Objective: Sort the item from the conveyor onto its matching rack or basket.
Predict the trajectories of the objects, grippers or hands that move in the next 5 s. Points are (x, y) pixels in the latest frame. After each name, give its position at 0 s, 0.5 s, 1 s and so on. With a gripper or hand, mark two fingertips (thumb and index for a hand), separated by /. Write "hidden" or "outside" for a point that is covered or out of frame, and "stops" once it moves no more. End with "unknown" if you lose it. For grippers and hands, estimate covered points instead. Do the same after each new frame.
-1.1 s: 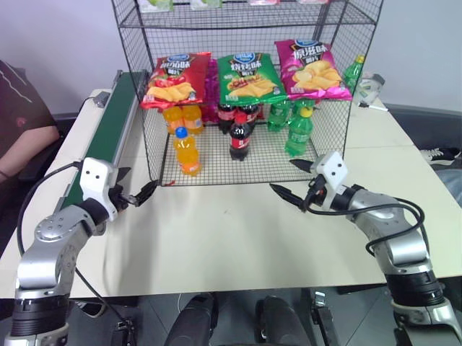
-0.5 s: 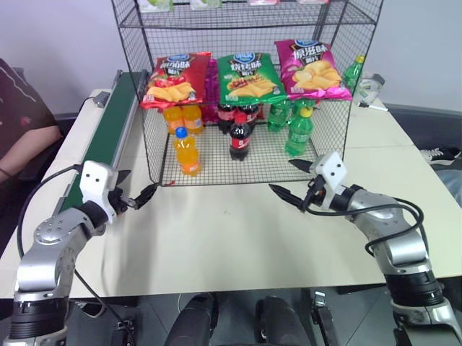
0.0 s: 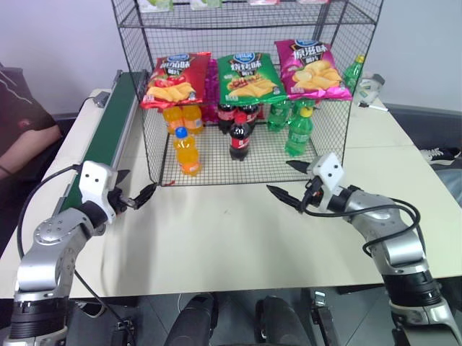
orange soda bottle with blue cap: (187, 152) (187, 152) (179, 143) (129, 109) (86, 76) (113, 72) (107, 85) (101, 97) (93, 112) (86, 127) (78, 142)
left gripper: (130, 170)/(157, 182) (129, 171)/(157, 183) (129, 172)/(157, 184) (124, 172)/(152, 182) (97, 170)/(129, 175) (62, 167)/(98, 167) (61, 171)/(97, 170) (56, 172)/(92, 170) (53, 168)/(91, 167) (51, 165)/(89, 163) (49, 162)/(86, 159)
right gripper: (266, 185)/(286, 161) (262, 185)/(282, 161) (262, 183)/(282, 159) (261, 183)/(281, 159) (258, 182)/(278, 158) (255, 180)/(275, 157) (247, 179)/(268, 157) (226, 190)/(245, 167) (224, 192)/(243, 167) (222, 193)/(241, 168) (220, 194)/(239, 168)
human hand: outside (120, 137)/(137, 137) (160, 122)/(178, 128) (102, 84)/(117, 87) (68, 56)/(84, 57) (94, 51)/(108, 47) (68, 78)/(80, 71) (51, 164)/(43, 171) (47, 166)/(39, 173) (43, 169)/(35, 176) (40, 171)/(32, 178)

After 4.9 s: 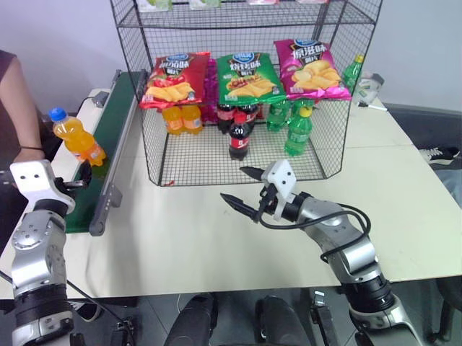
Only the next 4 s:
orange soda bottle with blue cap: (79, 139) (72, 155) (67, 163) (89, 156) (153, 158) (181, 152) (183, 152) stops
left gripper: (49, 162)/(87, 160) (50, 161)/(81, 156) (49, 158)/(76, 152) (72, 150)/(99, 147) (140, 150)/(164, 150) (166, 142)/(189, 144) (162, 137)/(187, 141) (158, 132)/(185, 138) (150, 136)/(178, 145)
right gripper: (220, 194)/(240, 168) (218, 195)/(238, 169) (216, 196)/(236, 170) (221, 192)/(241, 166) (233, 182)/(254, 157) (239, 177)/(260, 153) (240, 178)/(262, 154) (241, 178)/(263, 154) (244, 179)/(265, 154)
human hand: (40, 171)/(32, 178) (40, 173)/(32, 179) (40, 174)/(32, 180) (41, 176)/(32, 181) (41, 178)/(32, 182) (41, 179)/(32, 183) (40, 179)/(32, 183) (39, 180)/(31, 184) (36, 182)/(28, 186)

